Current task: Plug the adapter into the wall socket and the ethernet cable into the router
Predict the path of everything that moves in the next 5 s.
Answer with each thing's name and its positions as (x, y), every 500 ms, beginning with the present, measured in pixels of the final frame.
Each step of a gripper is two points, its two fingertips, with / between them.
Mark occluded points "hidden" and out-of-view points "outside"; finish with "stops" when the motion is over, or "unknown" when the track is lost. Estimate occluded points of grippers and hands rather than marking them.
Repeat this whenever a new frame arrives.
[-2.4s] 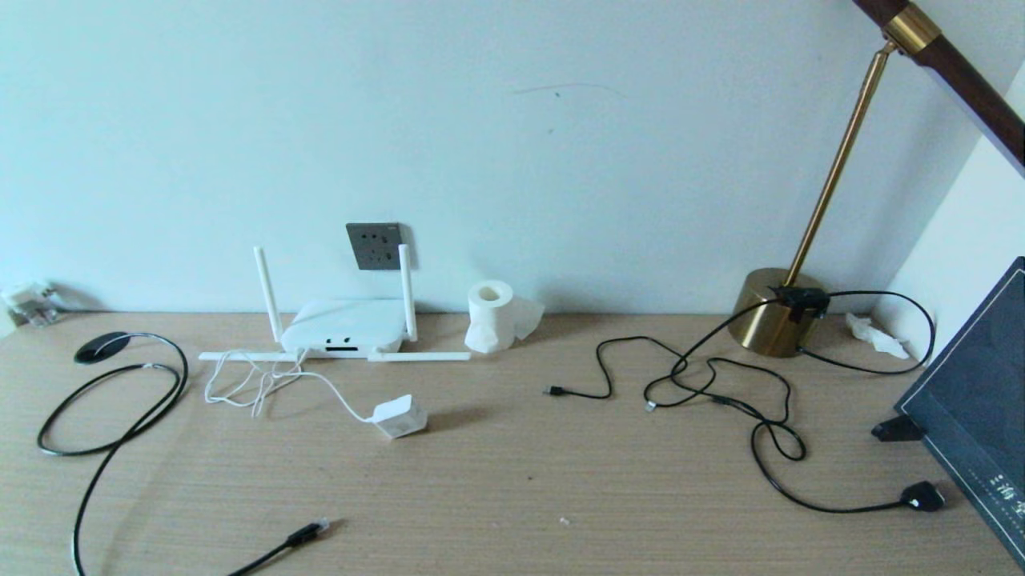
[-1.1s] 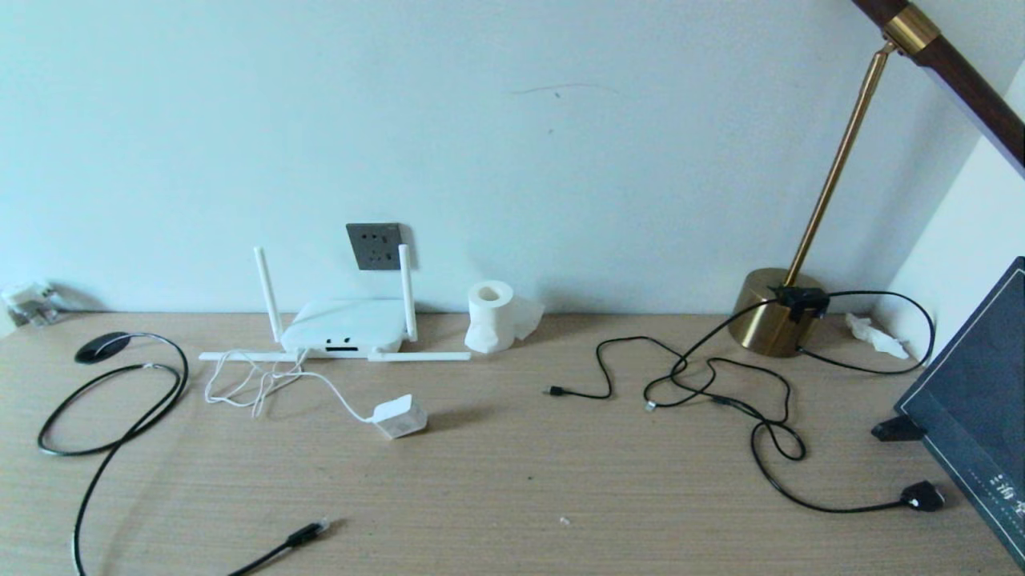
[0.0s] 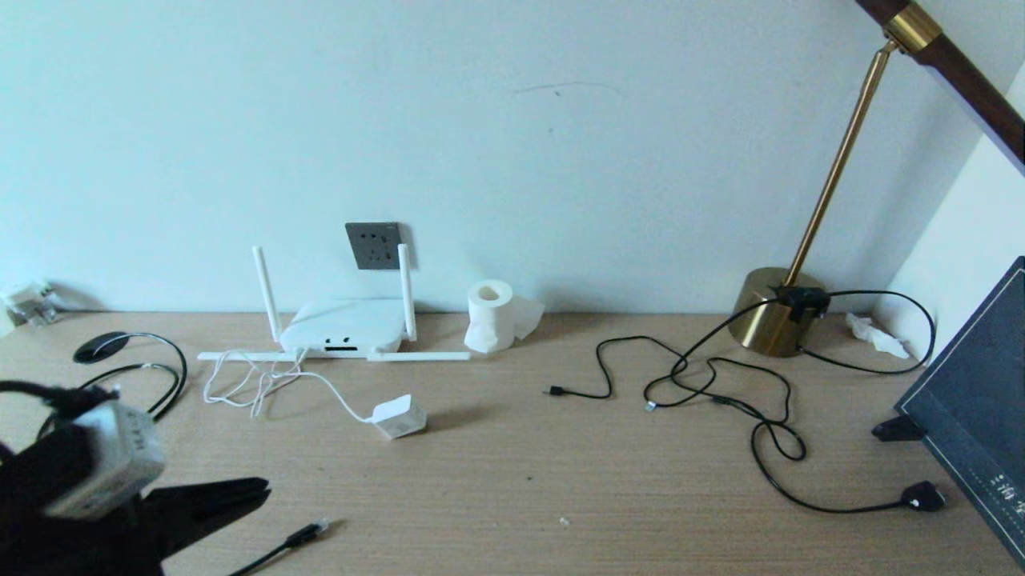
robot's left gripper: (255, 476)/(257, 480) (312, 423)/(313, 426) (337, 395)/(337, 398) (377, 372)/(374, 403) (386, 372)/(377, 426) (399, 373)/(387, 435) (404, 379)/(392, 442) (408, 378)/(400, 441) (423, 378)/(417, 441) stops

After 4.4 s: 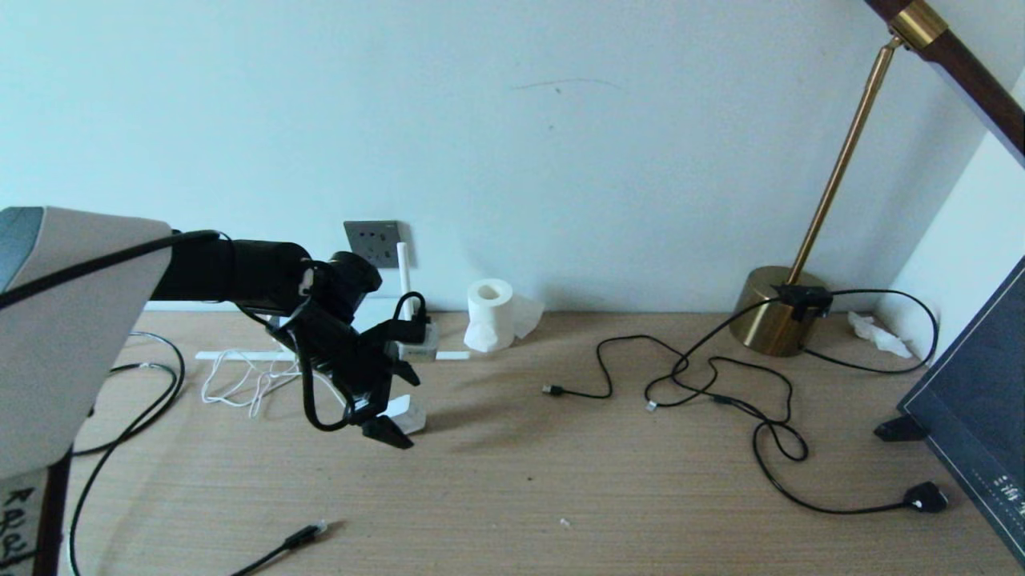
white power adapter: (399, 418) (399, 418) (399, 418) (399, 418) (399, 418) (398, 418) (388, 412) (332, 392) (193, 427) (255, 442) (309, 354)
robot's left gripper: (420, 380)/(416, 443) (419, 381)/(415, 443) (418, 382)/(414, 445) (418, 384)/(414, 446) (416, 395)/(411, 456) (414, 414)/(413, 429) (415, 413)/(413, 431) (359, 363)/(359, 383) (239, 393)/(238, 405) (293, 428)/(296, 423) (304, 321)/(319, 317)

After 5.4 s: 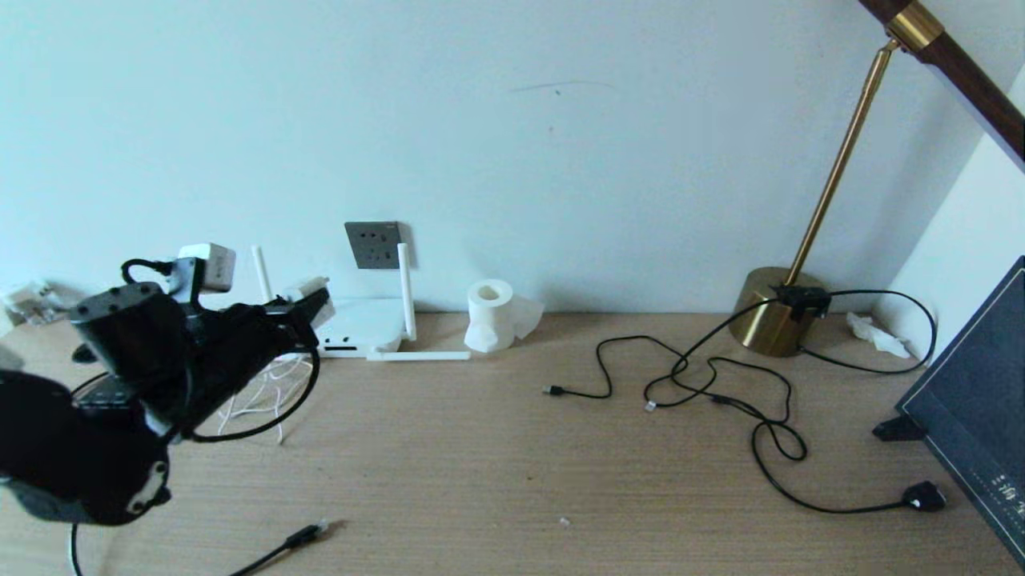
white power adapter: (309, 302) (330, 282) (345, 269) (349, 266) (350, 264) (353, 262) (355, 261) (357, 259) stops
robot's left gripper: (306, 296)/(325, 296) (334, 266)/(352, 267) (353, 263)/(370, 264) (353, 260)/(370, 262) (352, 256)/(369, 257) (355, 253)/(371, 254) (358, 256)/(375, 257) (359, 251)/(375, 252) stops

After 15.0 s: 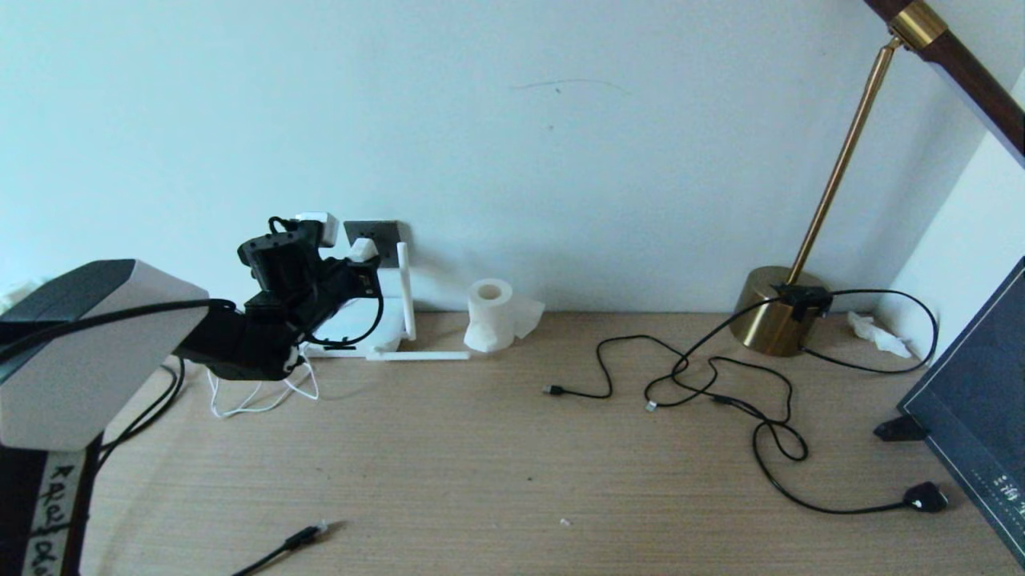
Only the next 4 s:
robot's left gripper: (363, 255)/(379, 256) (363, 255)/(379, 256) (361, 250)/(377, 251) (360, 259)/(376, 260) (357, 264)/(374, 265) (362, 256)/(378, 257) (364, 256)/(380, 257) (362, 253)/(378, 254) (357, 278)/(373, 279)

